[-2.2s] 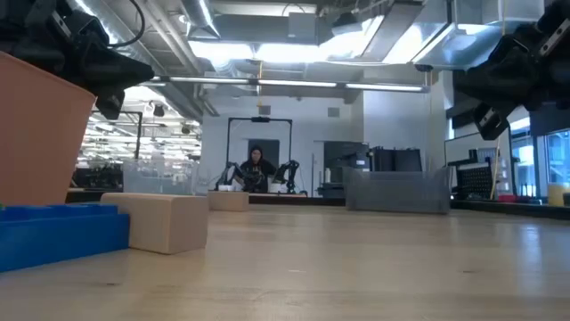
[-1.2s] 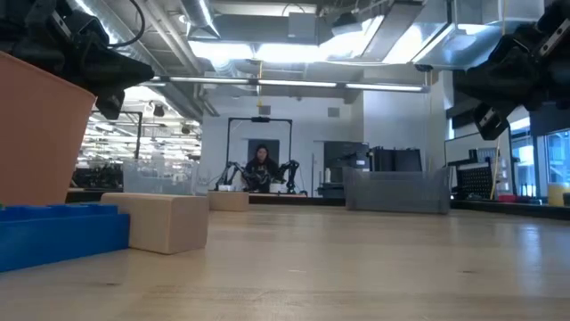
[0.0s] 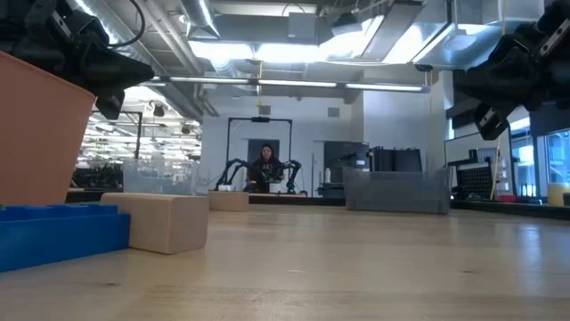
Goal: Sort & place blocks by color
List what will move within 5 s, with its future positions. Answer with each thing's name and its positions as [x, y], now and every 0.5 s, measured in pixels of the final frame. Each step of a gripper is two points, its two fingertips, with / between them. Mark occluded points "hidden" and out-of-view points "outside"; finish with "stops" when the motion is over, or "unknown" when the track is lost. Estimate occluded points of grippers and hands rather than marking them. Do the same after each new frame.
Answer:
robot's right gripper: [453, 87]/[453, 88] [453, 87]/[453, 88] [453, 87]/[453, 88] [453, 87]/[453, 88] [453, 87]/[453, 88] [453, 87]/[453, 88] [453, 86]/[453, 86] [450, 28]/[450, 29] outside outside/[475, 22] outside

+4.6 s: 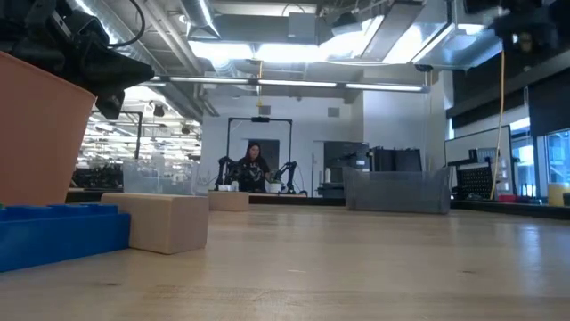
blue toy block: hidden hidden hidden hidden hidden [494, 116] [394, 58] [328, 62] [359, 130] [390, 181] [395, 196]
robot's right gripper: outside/[490, 33] outside outside outside outside [458, 94]/[469, 108] [348, 57]/[350, 79] [311, 46]/[313, 63] [340, 121]/[346, 130] [391, 171]/[400, 174] [390, 179]/[409, 184]

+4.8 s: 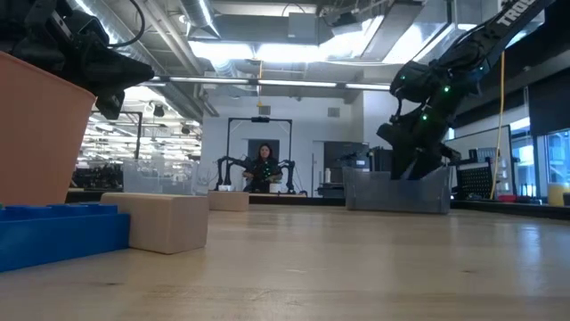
robot's left gripper: [153, 74]/[152, 71] [153, 74]/[152, 71] [153, 74]/[152, 71] [154, 74]/[153, 72] [160, 50]/[159, 47] [183, 52]/[186, 29] [198, 38]/[197, 23] [186, 98]/[184, 85] [185, 139]/[175, 135] [177, 174]/[165, 174] [170, 194]/[157, 195]
robot's right gripper: [391, 178]/[407, 181] [381, 162]/[399, 171] [358, 41]/[356, 73] outside/[344, 6] outside outside outside outside outside outside outside

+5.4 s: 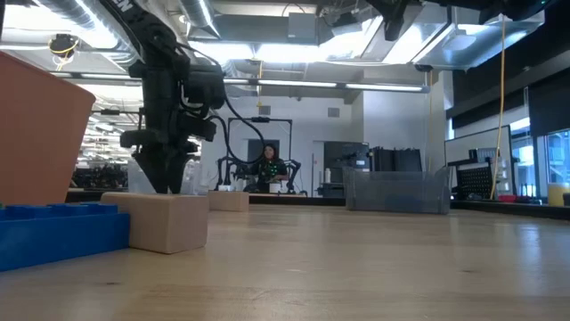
green toy block: hidden hidden hidden hidden hidden hidden hidden hidden hidden [157, 188] [227, 78]
robot's left gripper: [163, 195]/[150, 196] [158, 196]/[146, 197] [157, 199]/[144, 199] [172, 187]/[161, 190] [167, 190]/[153, 192] [163, 195]/[150, 198] [160, 197]/[143, 201] [156, 197]/[134, 202] [158, 205]/[134, 209] [175, 189]/[164, 192] [242, 68]/[244, 63]

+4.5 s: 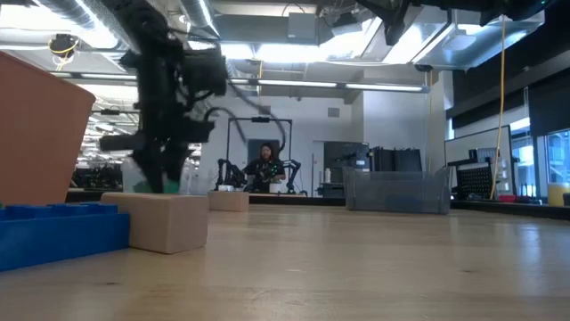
green toy block: [157, 188] [227, 78] [234, 13] [224, 39] [214, 64] [199, 105] [175, 170] [175, 170] [171, 166] [170, 178] [169, 191]
robot's left gripper: [175, 189]/[164, 192] [242, 68]/[244, 63] [241, 5]/outside [241, 3]/outside [229, 31]/[234, 24] [201, 121]/[207, 120] [183, 167]/[190, 169] [184, 168]/[191, 170] [178, 161]/[185, 163] [168, 163]/[177, 165] [179, 155]/[194, 153]

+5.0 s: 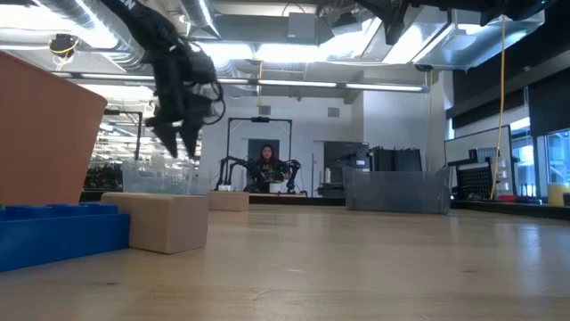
robot's left gripper: [179, 155]/[194, 153] [252, 84]/[262, 59] outside outside outside outside outside outside outside stops

